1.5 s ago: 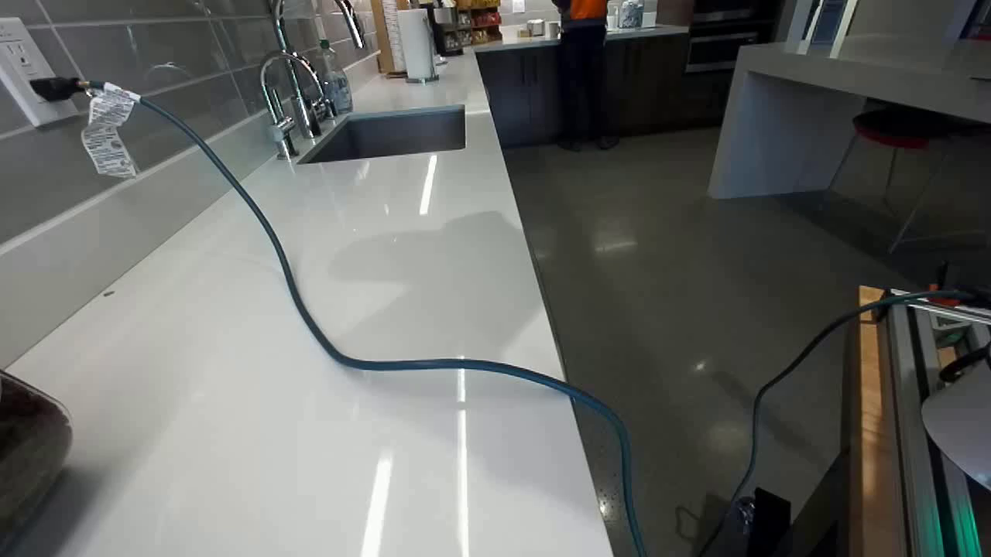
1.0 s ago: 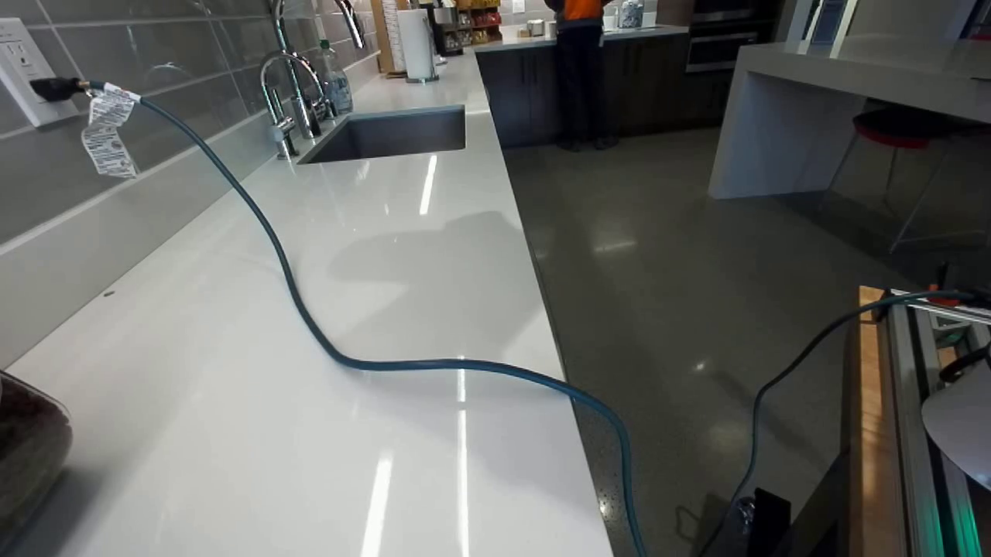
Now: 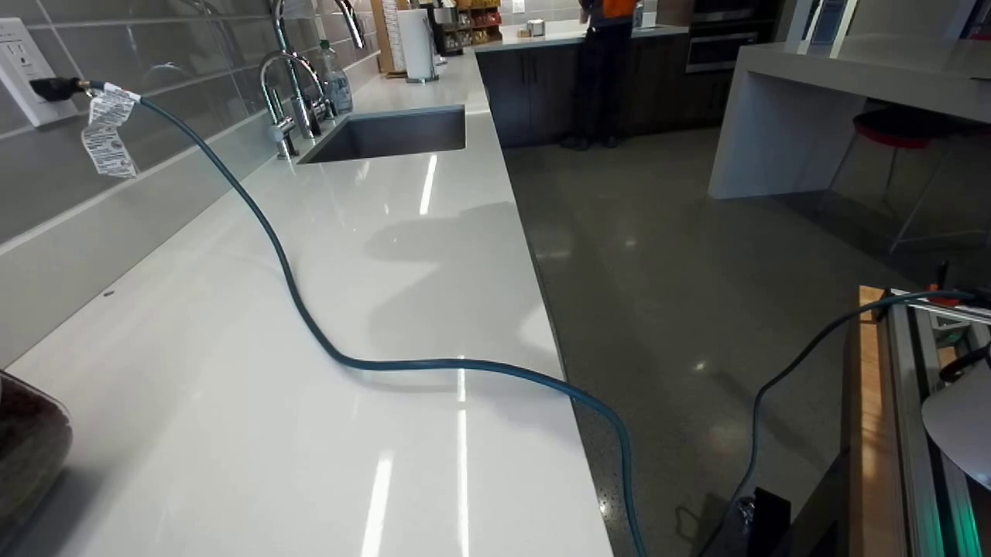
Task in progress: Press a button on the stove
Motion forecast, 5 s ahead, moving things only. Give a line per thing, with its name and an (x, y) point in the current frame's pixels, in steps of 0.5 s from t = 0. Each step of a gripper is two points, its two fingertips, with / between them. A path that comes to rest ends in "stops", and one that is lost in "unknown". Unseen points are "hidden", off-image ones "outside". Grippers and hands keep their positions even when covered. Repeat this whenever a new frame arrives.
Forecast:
gripper: outside (694, 69)/(690, 82) (686, 119)/(689, 135) (685, 117)/(689, 134) (671, 158)/(686, 183) (642, 209)/(662, 235) (633, 230)/(650, 257) (631, 229)/(647, 256) (611, 233)/(621, 259) (593, 246)/(602, 270) (584, 265)/(588, 276)

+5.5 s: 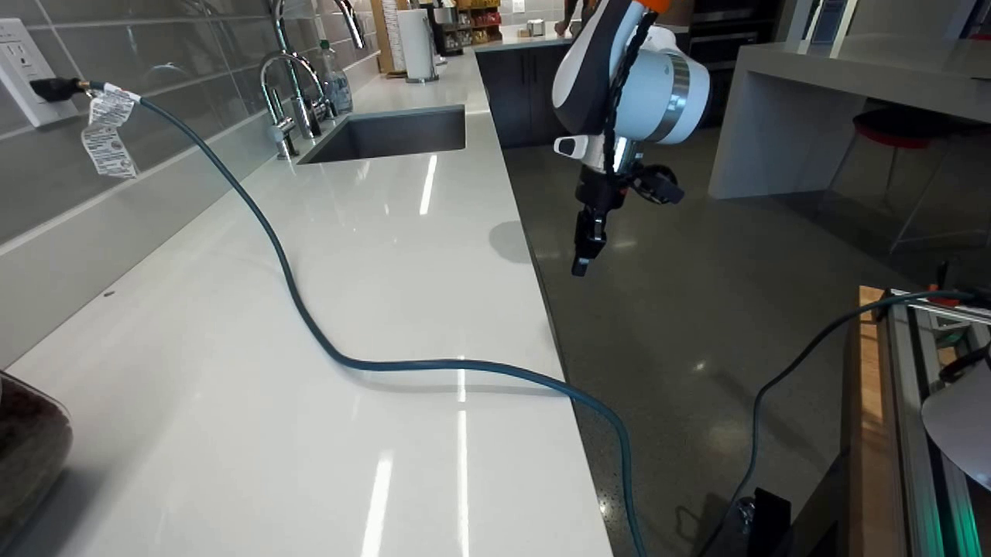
gripper: (578, 274)/(578, 274) (569, 278)/(569, 278) (561, 279)/(561, 279) (557, 281)/(557, 281) (556, 284)/(556, 284) stops

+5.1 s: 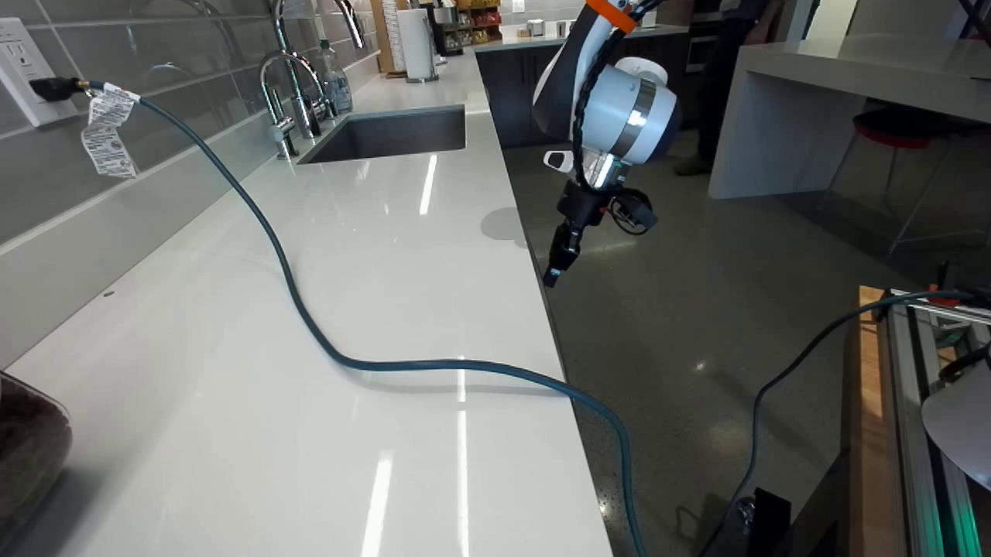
gripper: (548, 285)/(548, 285) (548, 285)/(548, 285) (548, 285)/(548, 285) (548, 285)/(548, 285) (548, 285)/(548, 285) (549, 285)/(549, 285) (549, 284)/(549, 284) (549, 277)/(551, 284) (554, 264)/(560, 282) (558, 253)/(566, 273) (561, 243)/(570, 264)

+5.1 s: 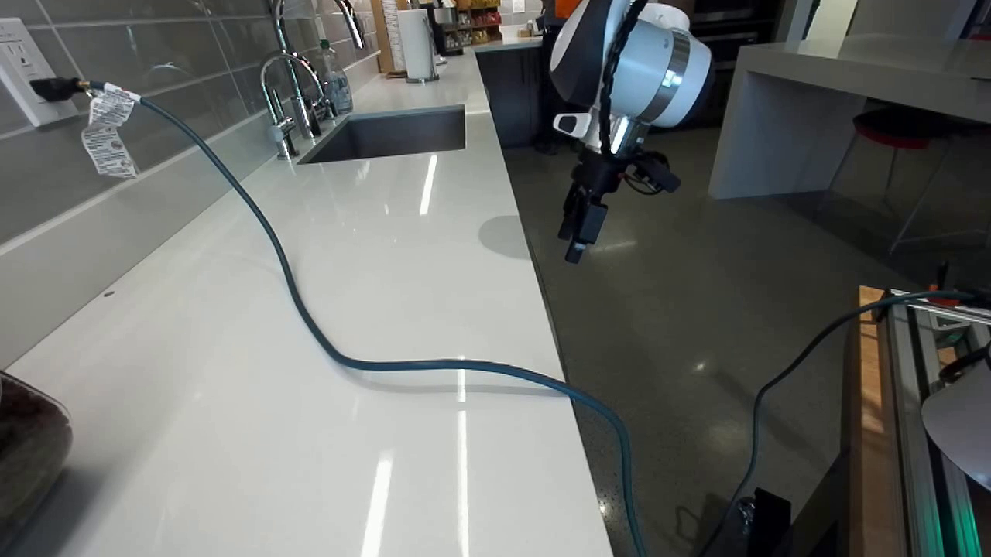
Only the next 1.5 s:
gripper: (563, 240)/(572, 261) (572, 223)/(582, 247) (579, 202)/(592, 226) (577, 176)/(592, 199)

